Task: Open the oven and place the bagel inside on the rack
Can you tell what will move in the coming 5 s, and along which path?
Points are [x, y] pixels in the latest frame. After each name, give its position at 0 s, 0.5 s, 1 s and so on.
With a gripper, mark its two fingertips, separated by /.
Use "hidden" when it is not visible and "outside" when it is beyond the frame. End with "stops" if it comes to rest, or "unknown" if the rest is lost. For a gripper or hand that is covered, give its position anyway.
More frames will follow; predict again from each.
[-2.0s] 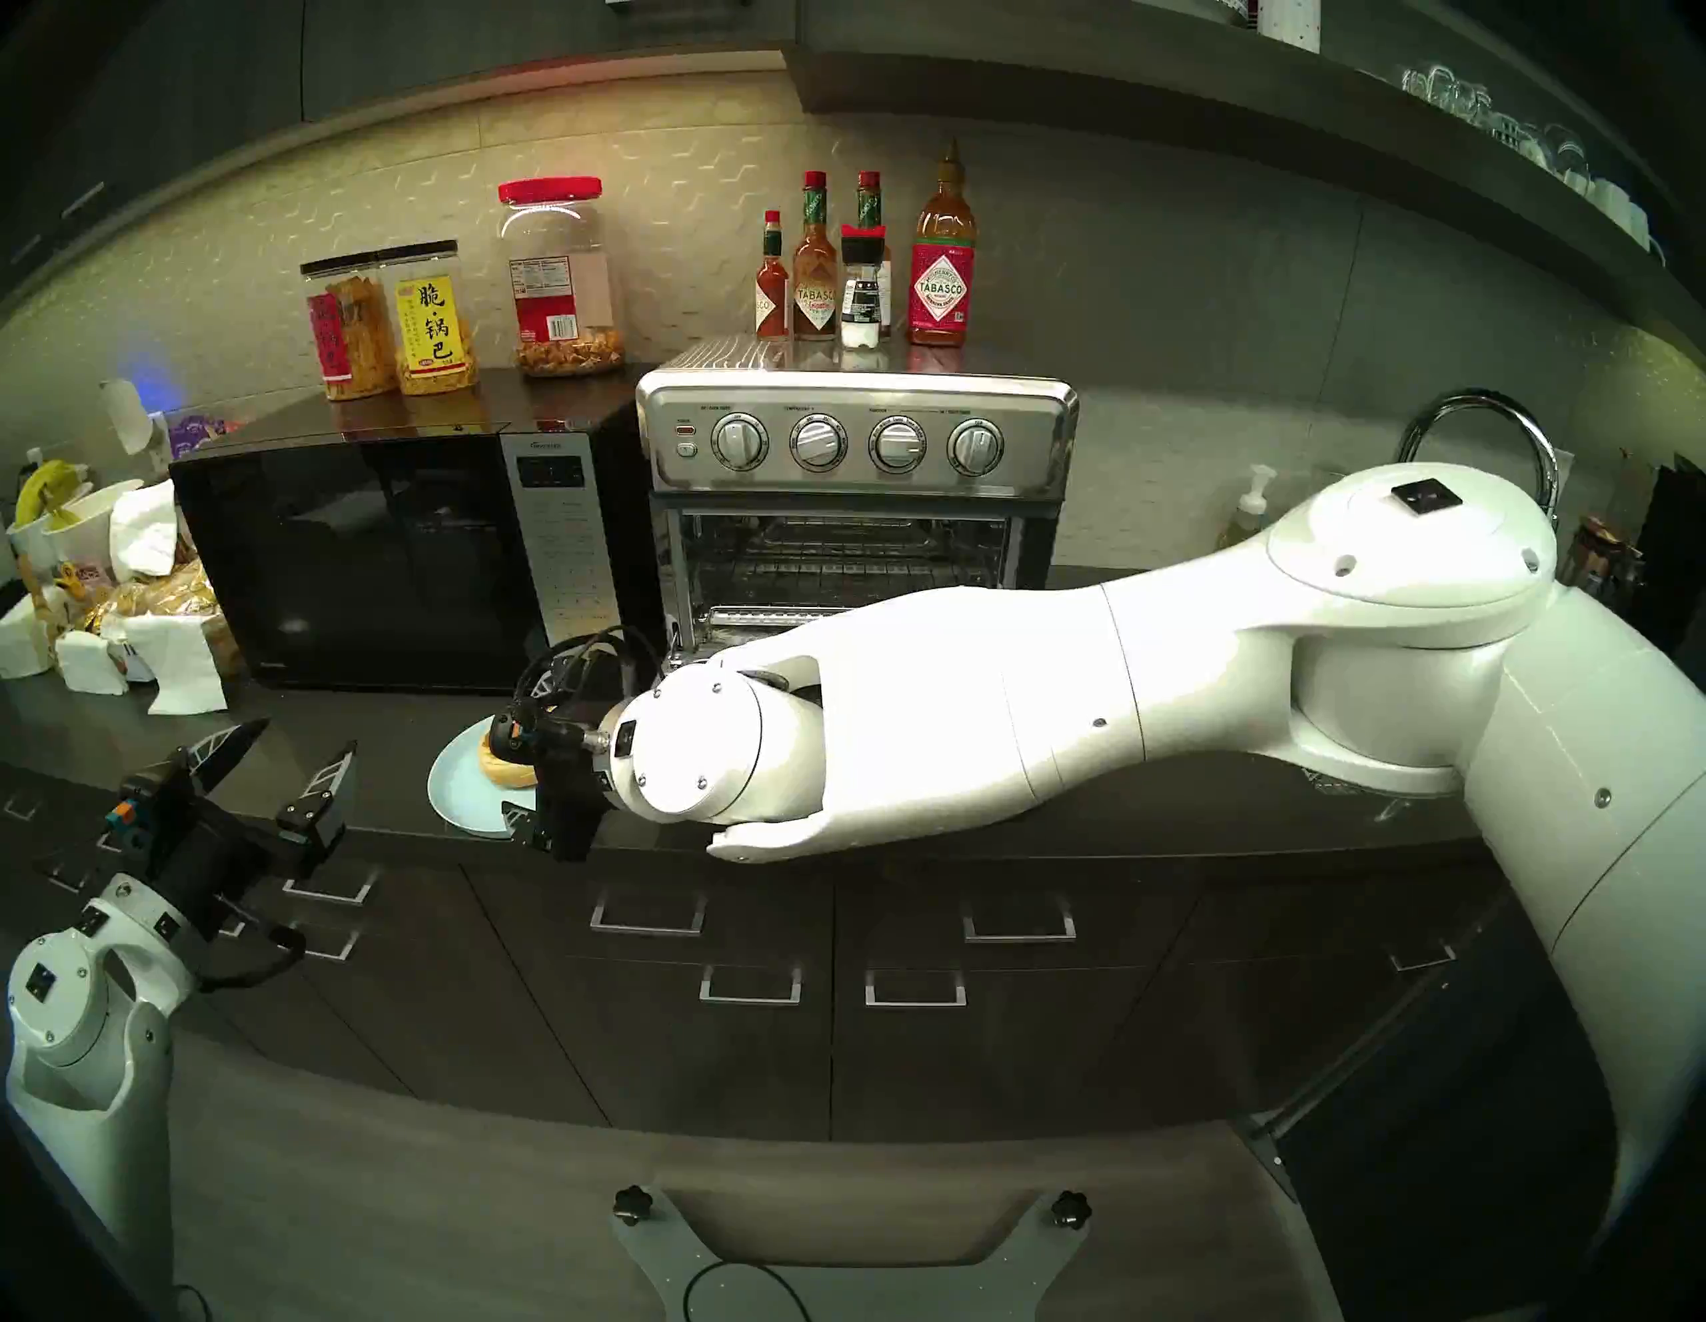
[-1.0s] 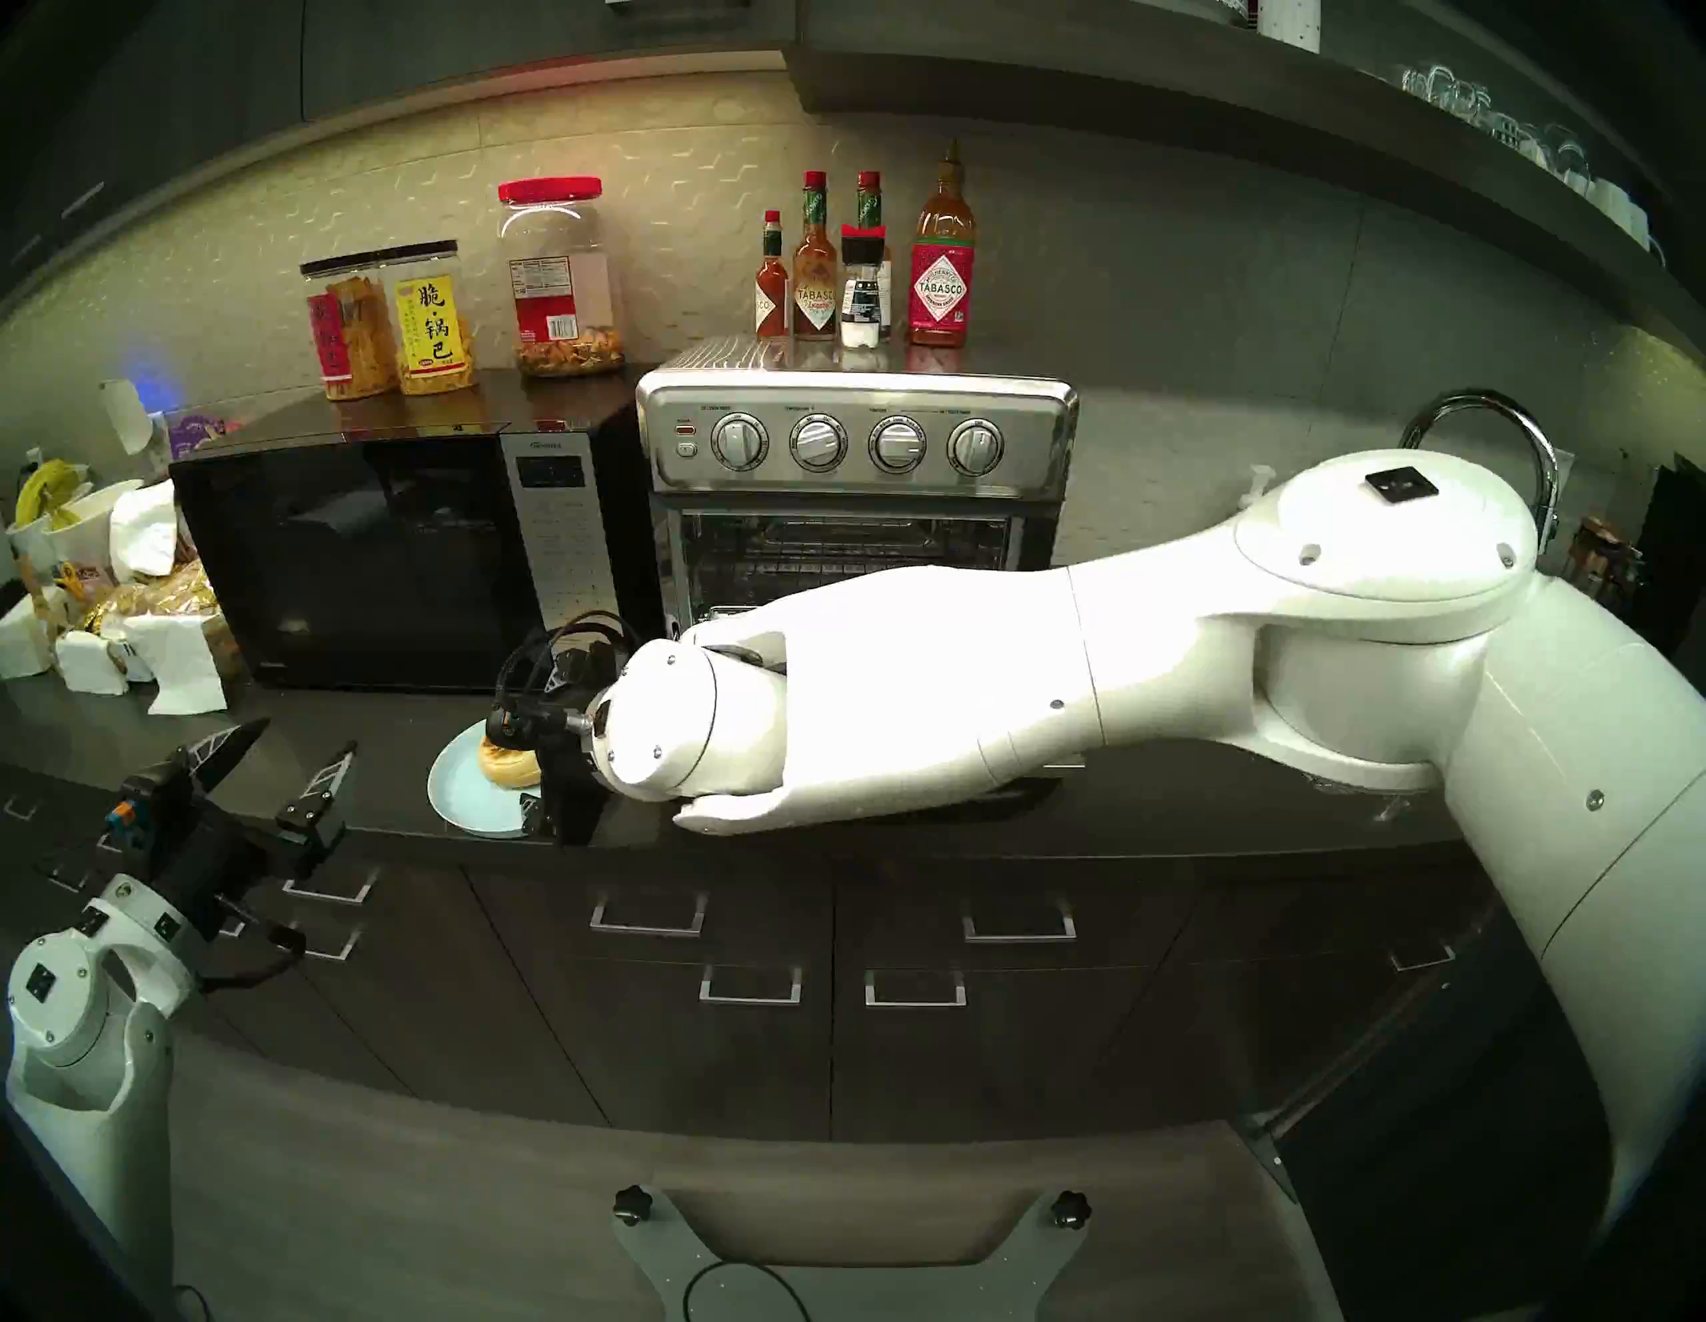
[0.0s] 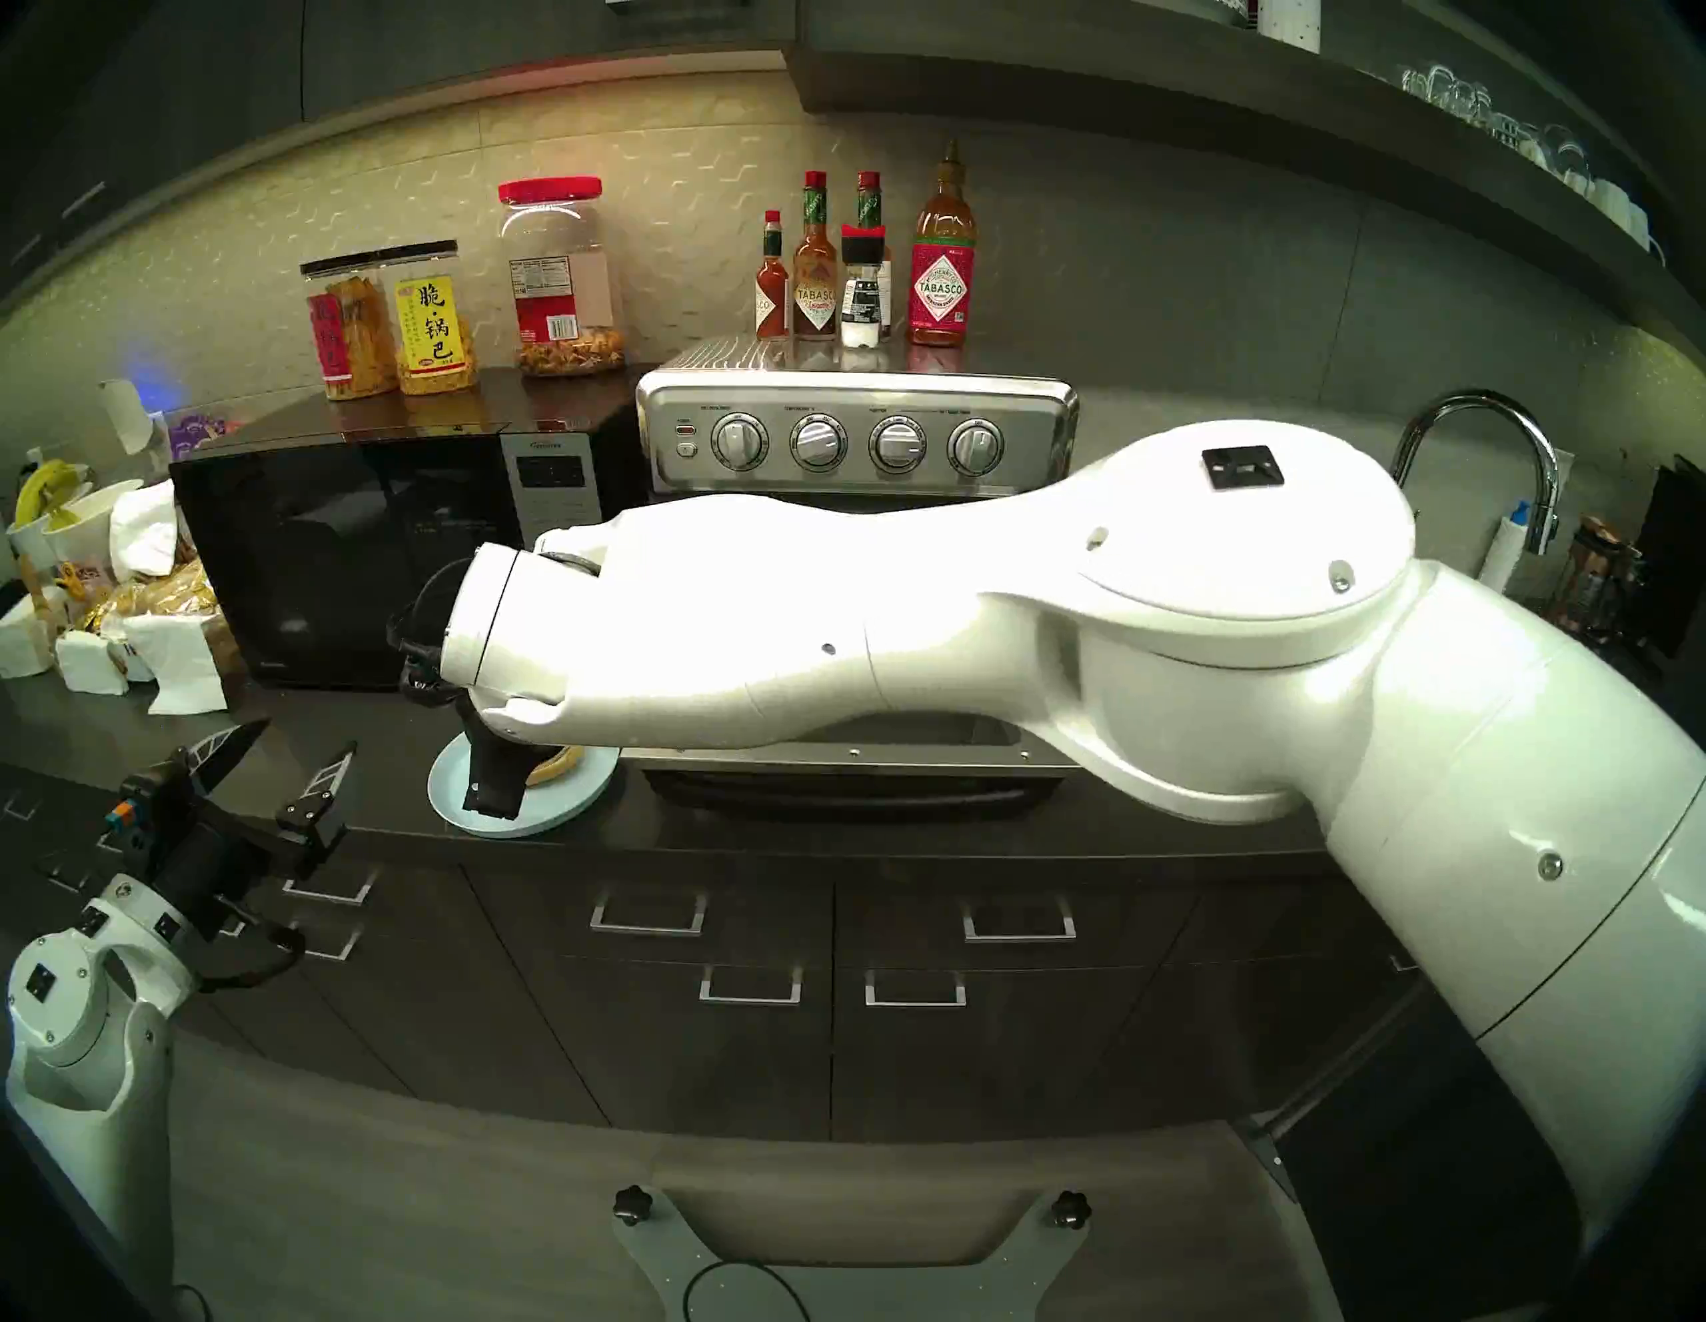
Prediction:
robot's right gripper: [522, 708]/[498, 793] [525, 723]/[489, 801] [544, 731]/[504, 803] [547, 734]/[505, 805] [553, 732]/[510, 801] [527, 725]/[485, 798] [534, 713]/[492, 784] [544, 736]/[502, 805] [543, 739]/[499, 808] [528, 756]/[507, 790] [521, 762]/[504, 791]

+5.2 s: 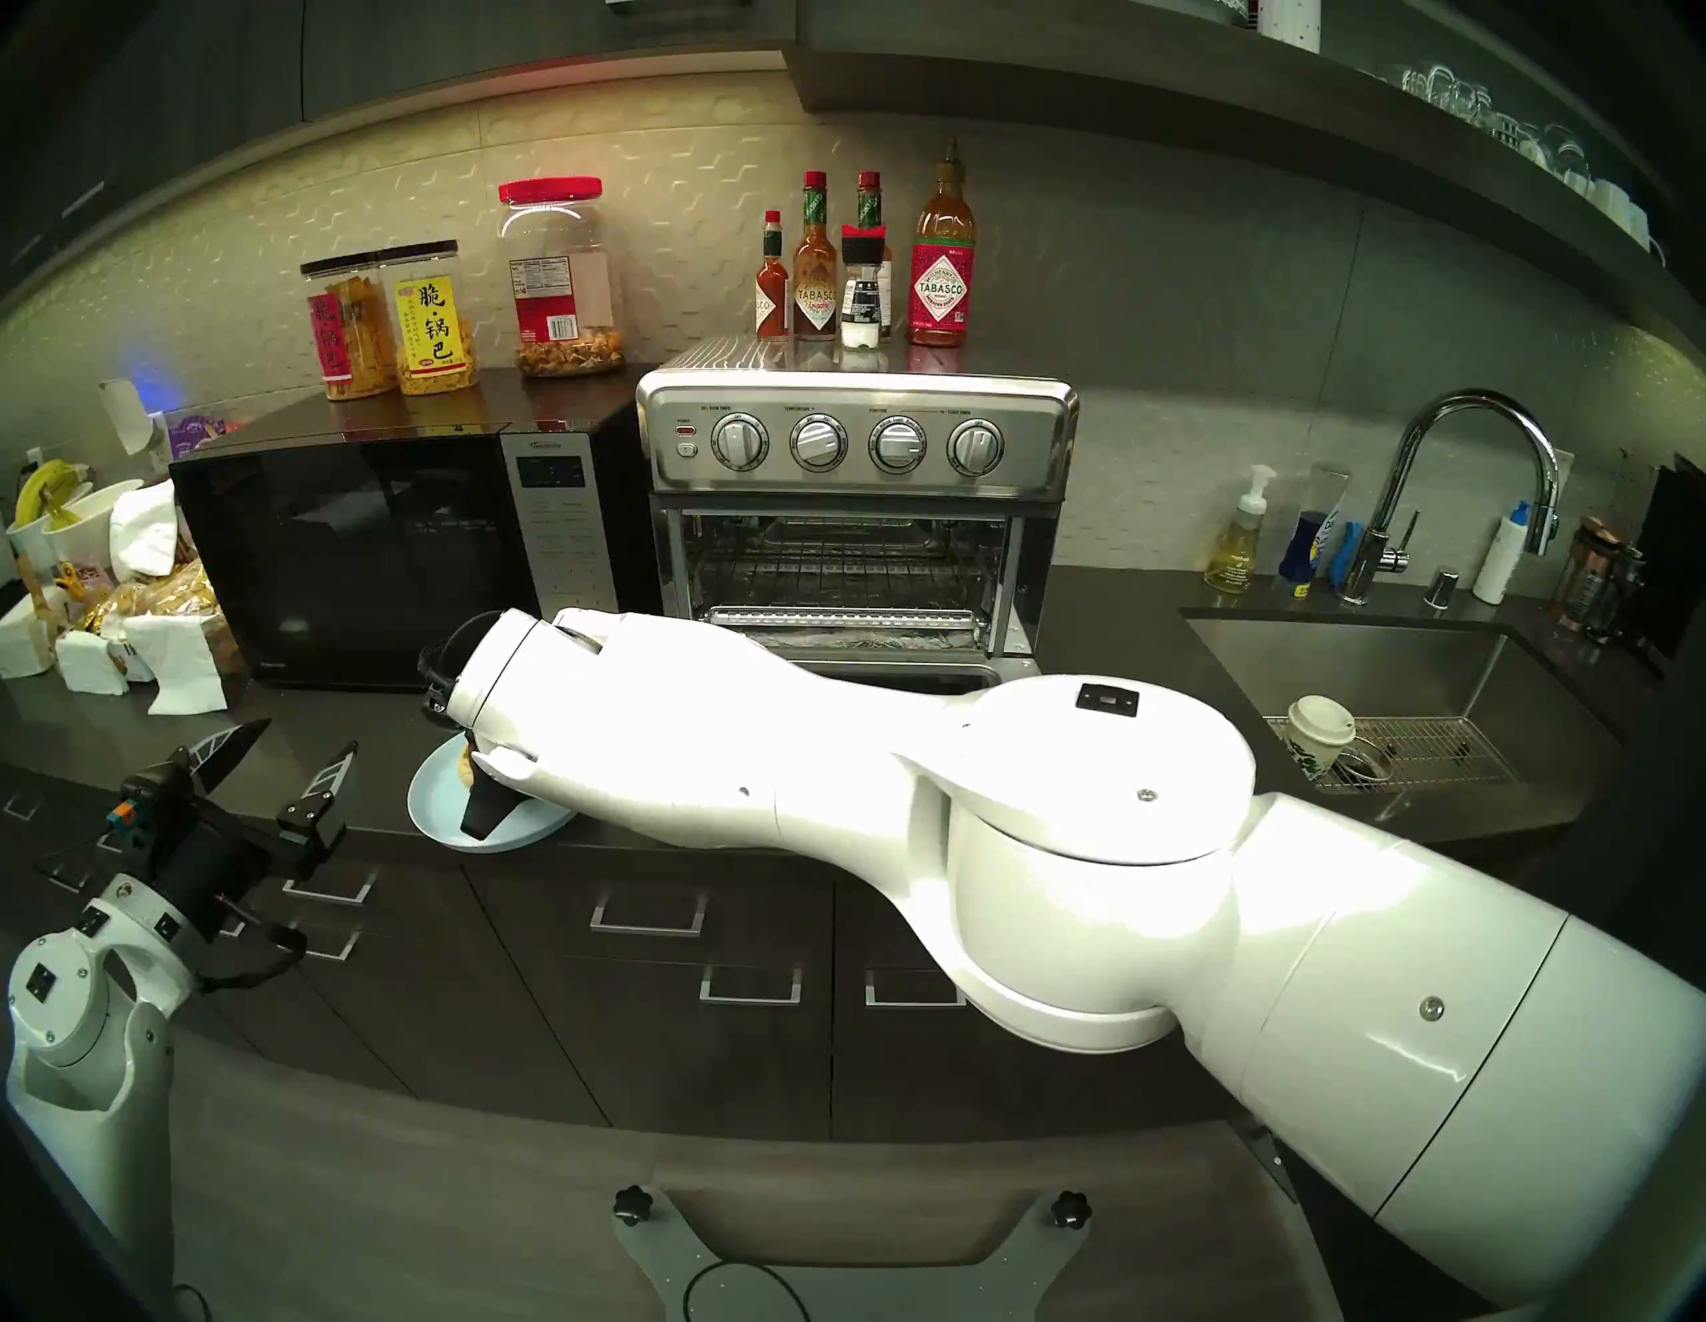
bagel: [512, 760] [512, 747] [512, 726] [499, 710] [483, 702] [527, 679] [576, 666] [630, 656] [693, 643] [730, 632] [758, 623]
robot's right gripper: [518, 763]/[500, 793] [513, 754]/[496, 782] [516, 734]/[500, 762] [507, 719]/[492, 746] [485, 705]/[470, 734] [532, 678]/[518, 706] [584, 672]/[570, 698] [636, 664]/[621, 691] [701, 660]/[686, 686] [736, 646]/[721, 670] [773, 637]/[759, 657]

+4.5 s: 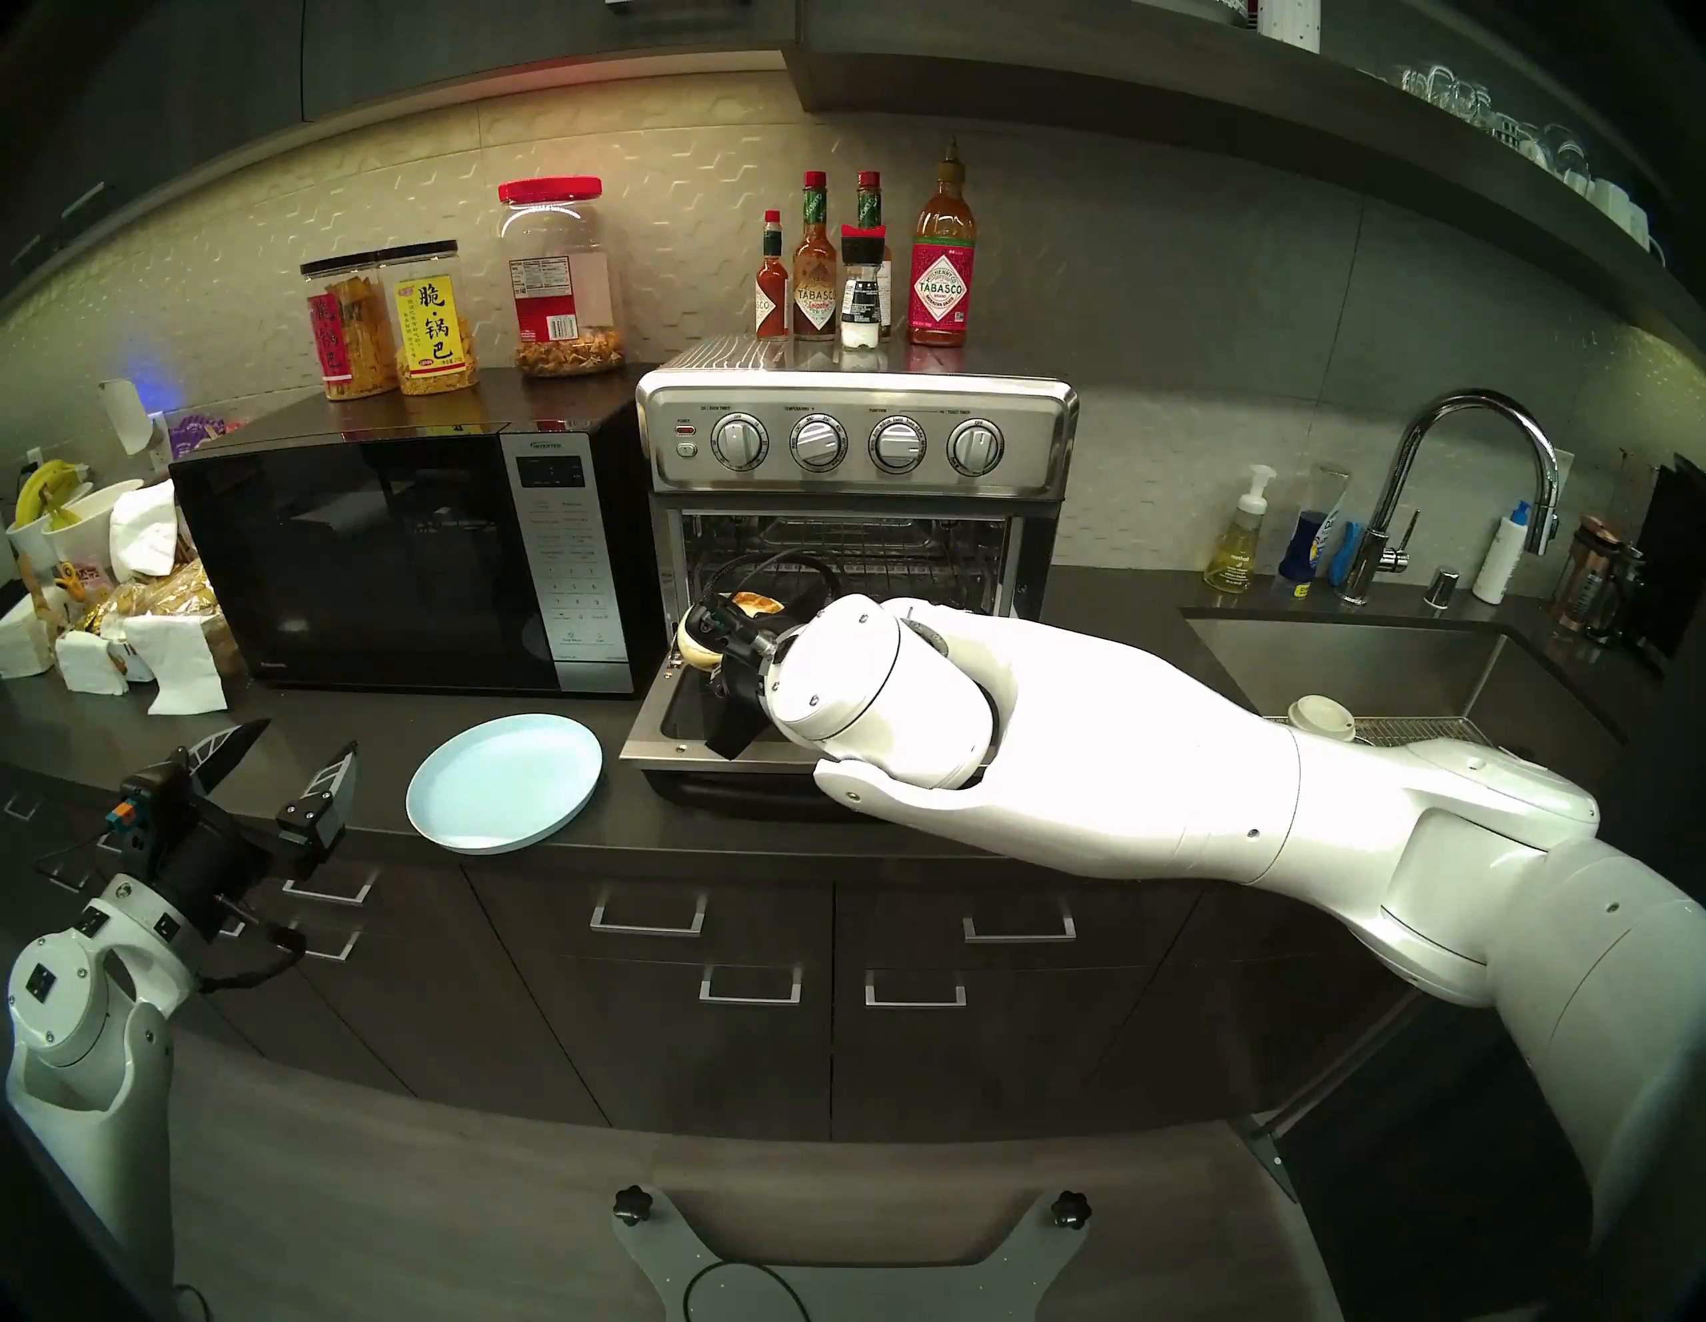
bagel: [730, 632] [758, 623] [783, 613] [793, 601] [803, 589] [819, 581] [837, 575] stops
robot's right gripper: [736, 646]/[721, 670] [773, 637]/[759, 657] [785, 631]/[771, 651] [798, 614]/[784, 633] [806, 601]/[792, 619] [815, 586]/[801, 603] [844, 582]/[831, 598] [839, 578]/[827, 593] [834, 571]/[822, 586] stops

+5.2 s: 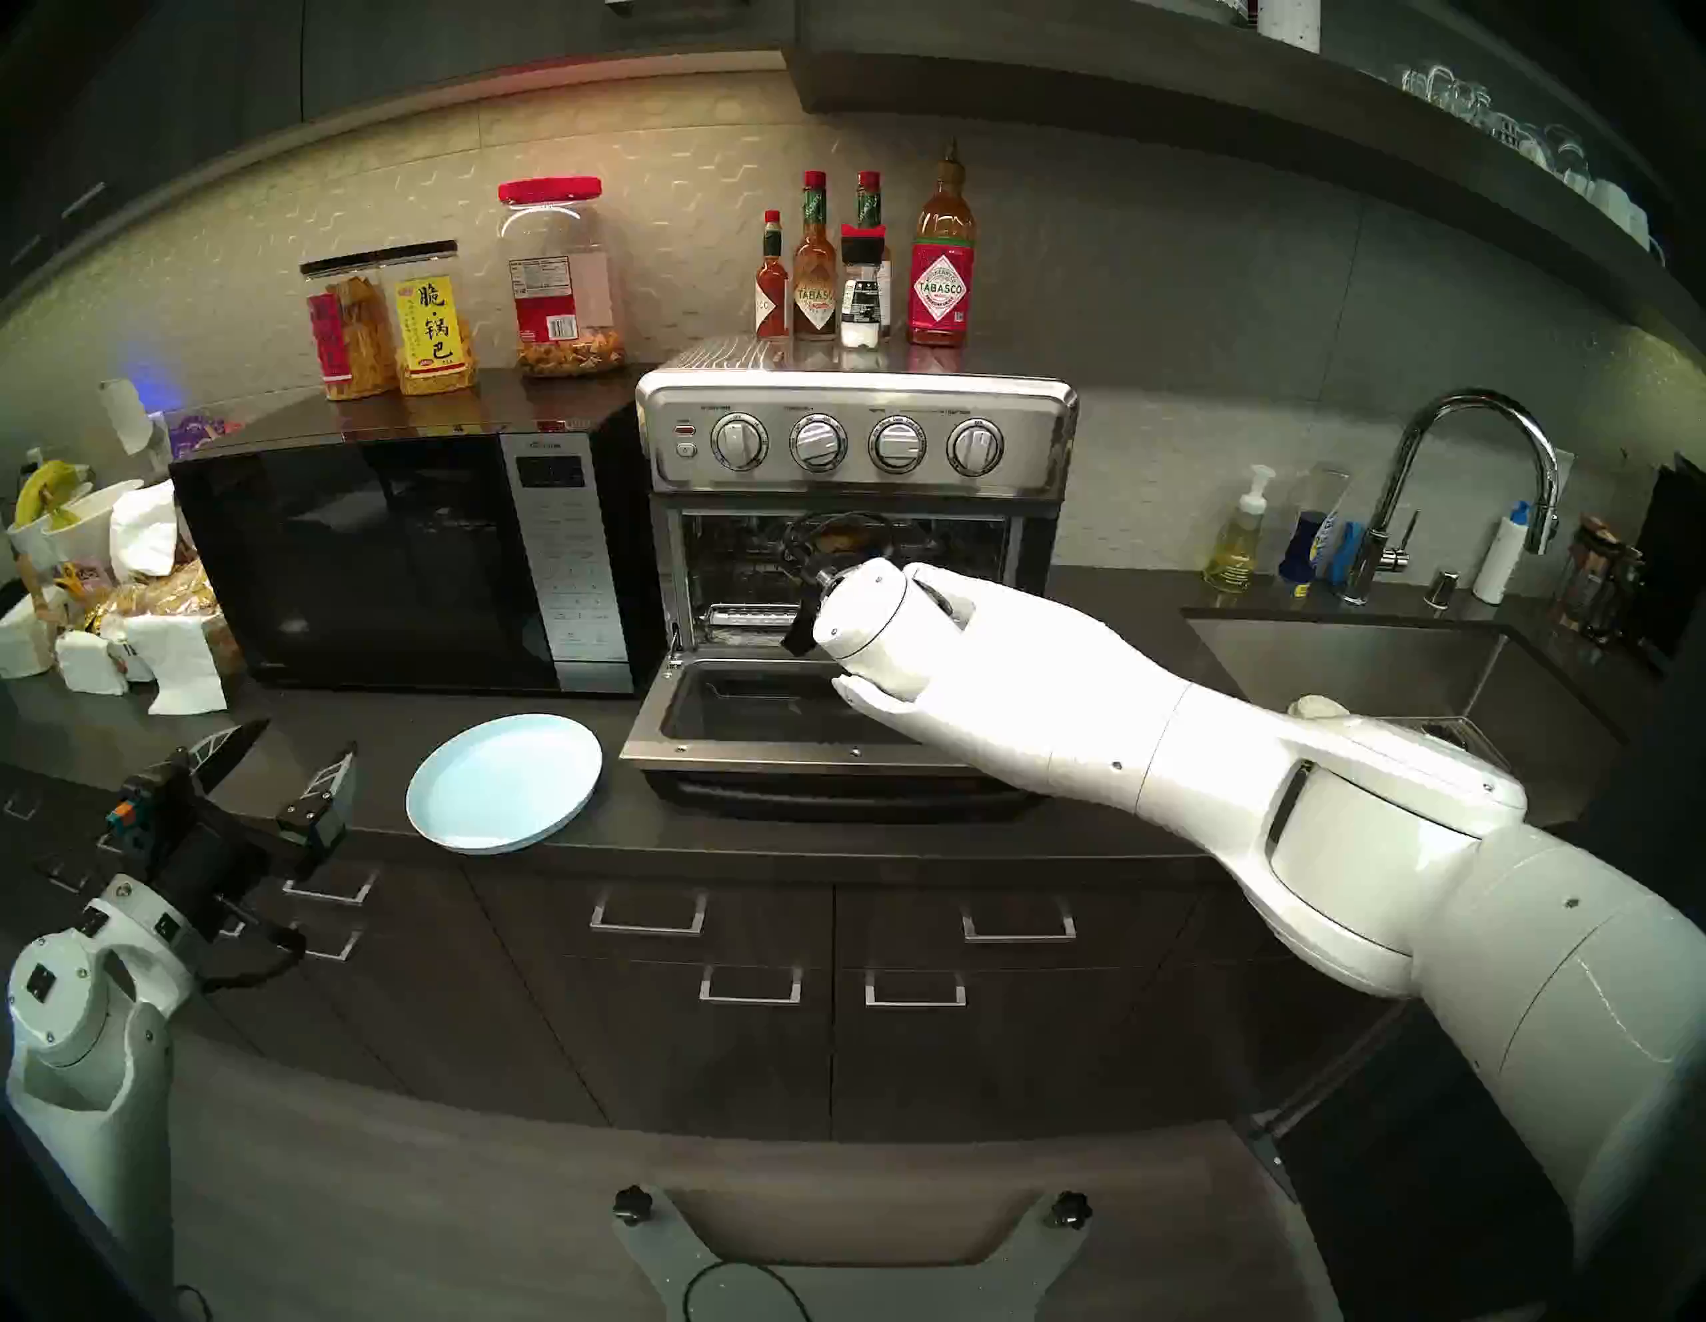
robot's right gripper: [823, 567]/[812, 579] [821, 565]/[810, 577] [819, 557]/[808, 569] [833, 546]/[793, 588] [812, 561]/[776, 601] [819, 563]/[773, 614] [823, 581]/[771, 637] [829, 576]/[771, 634] [868, 601]/[805, 660] [862, 635]/[797, 708] [873, 699]/[815, 786]

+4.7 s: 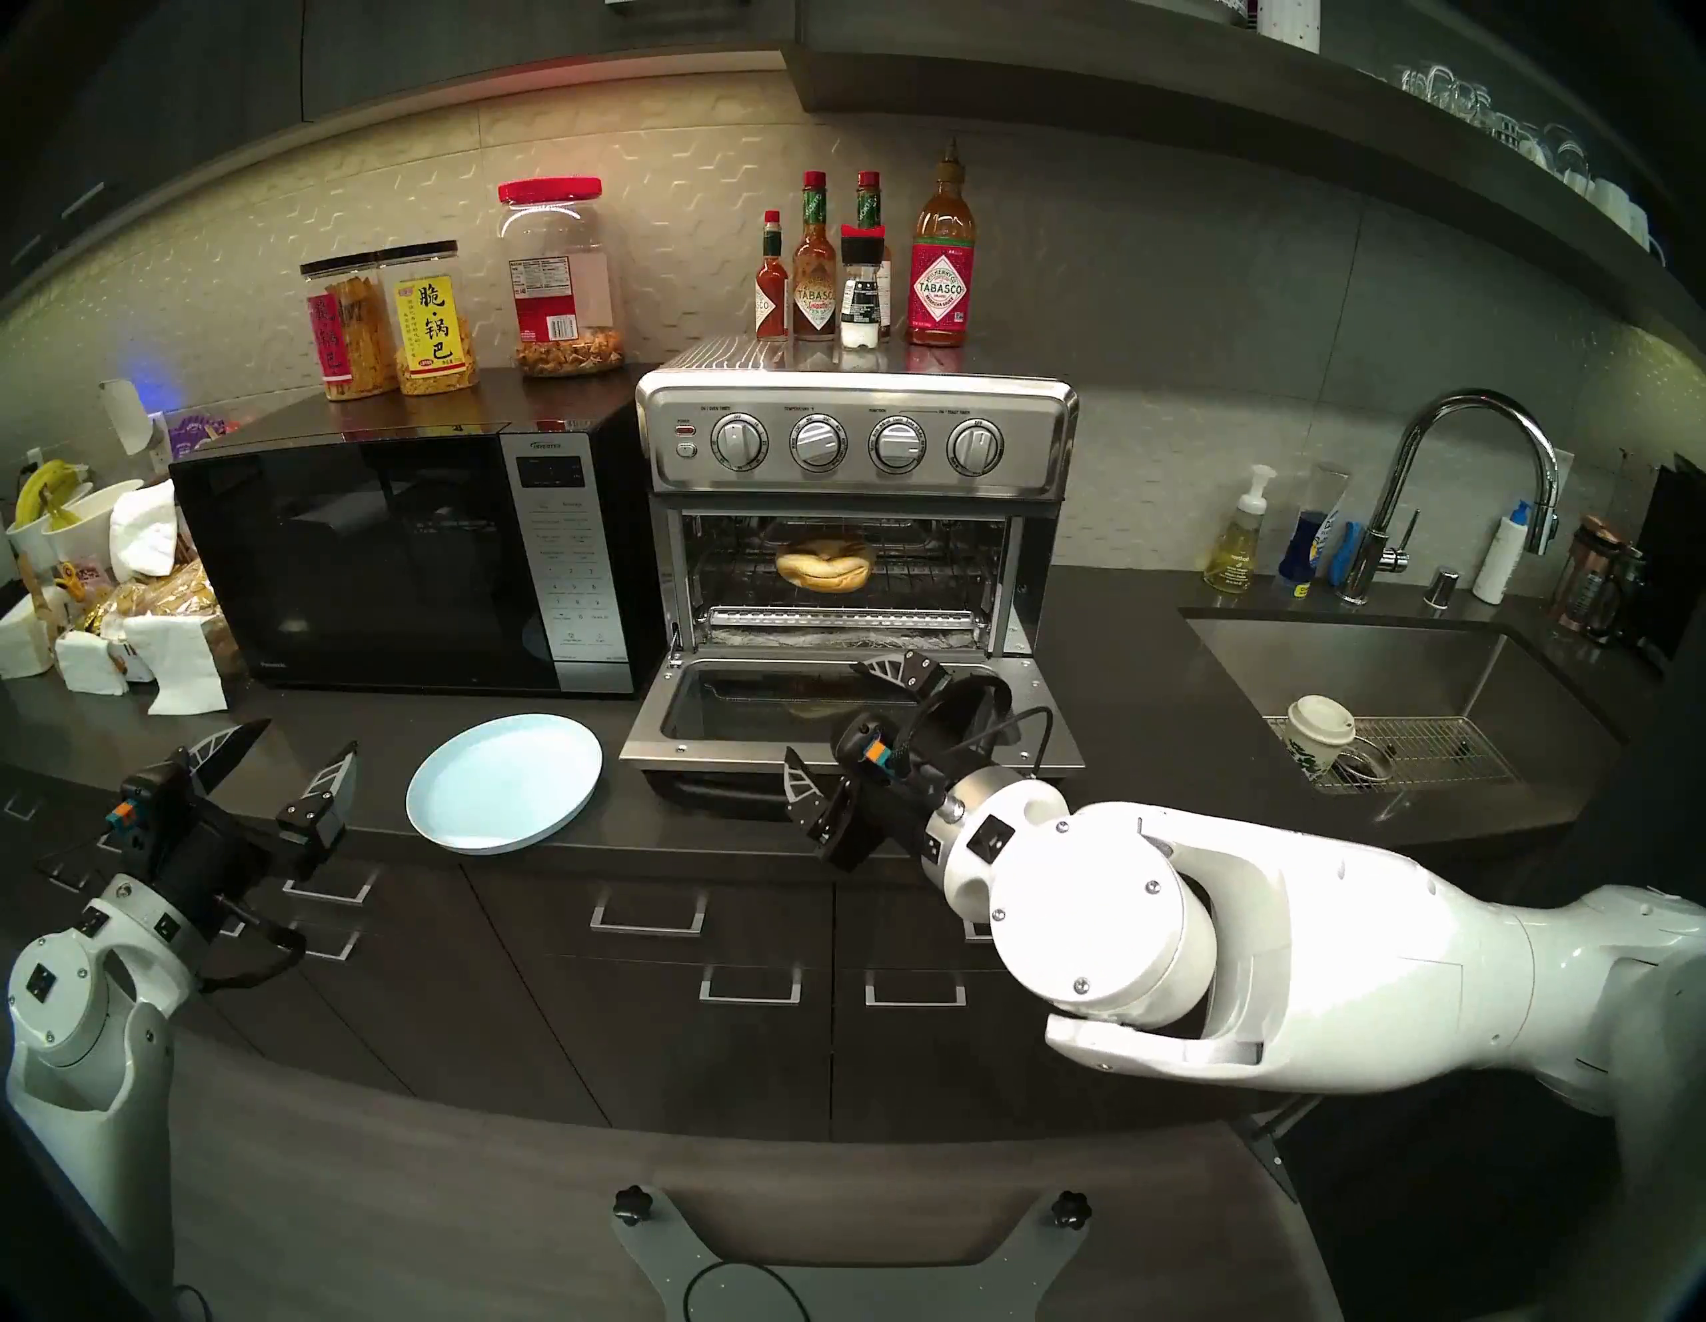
toaster oven door: [848, 720] [848, 720] [848, 720] [848, 720] [848, 720] [848, 720] [847, 720] [841, 720] [840, 692] [840, 656] [840, 621]
robot's right gripper: [858, 670]/[796, 750] [876, 714]/[822, 802] [832, 804]/[831, 807] [820, 807]/[819, 810] [815, 805]/[813, 809] [812, 798]/[811, 801] [812, 786]/[811, 789] [797, 785]/[796, 788] [796, 771]/[794, 774] [793, 676]/[791, 679] [793, 610]/[791, 612]

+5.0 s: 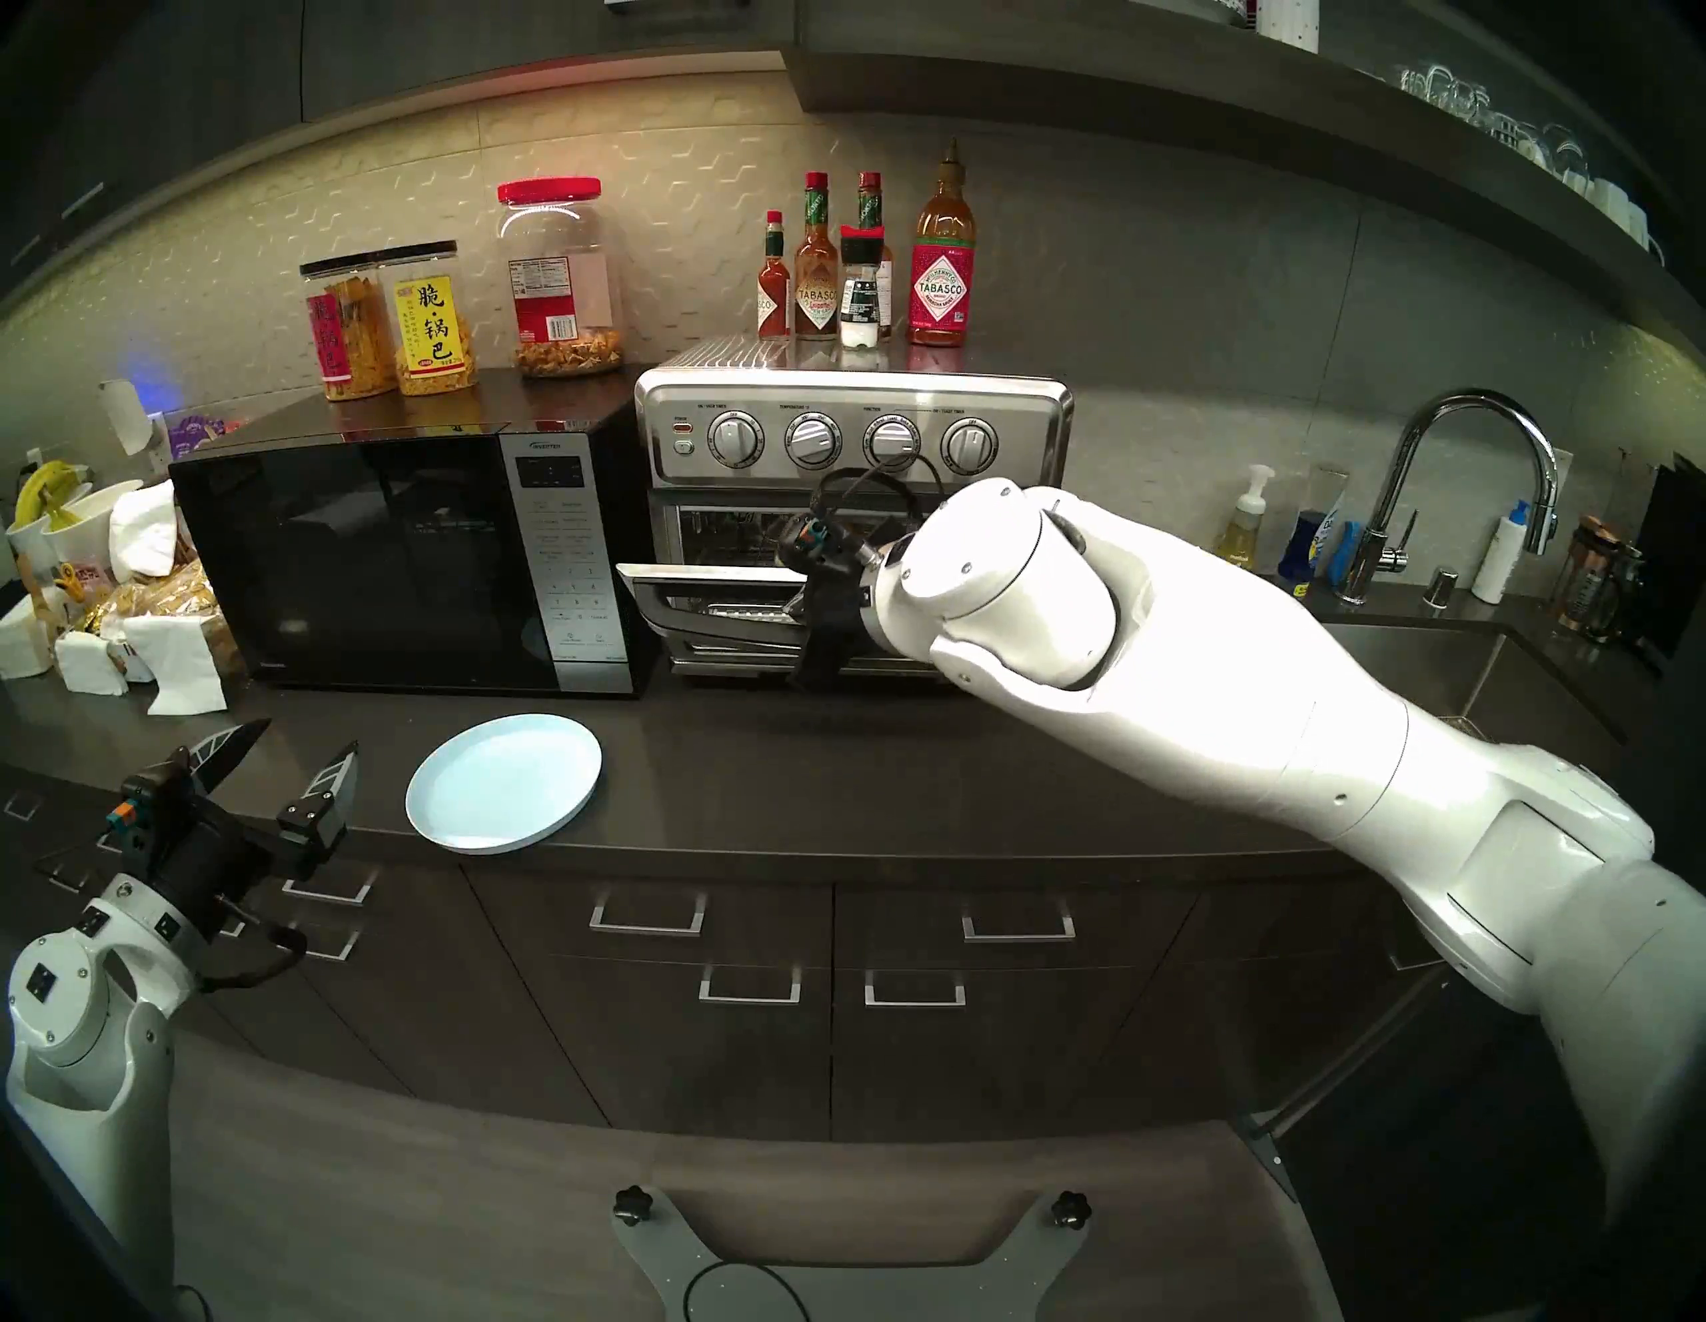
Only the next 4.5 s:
toaster oven door: [840, 621] [841, 603] [846, 589] stops
robot's right gripper: [793, 610]/[791, 612] [794, 574]/[793, 576] [799, 529]/[797, 531] [797, 399]/[795, 401] [833, 452]/[832, 455] [849, 572]/[848, 575] [939, 591]/[937, 594] [990, 629]/[988, 632] [1028, 653]/[1025, 656] [1063, 677]/[1060, 678]

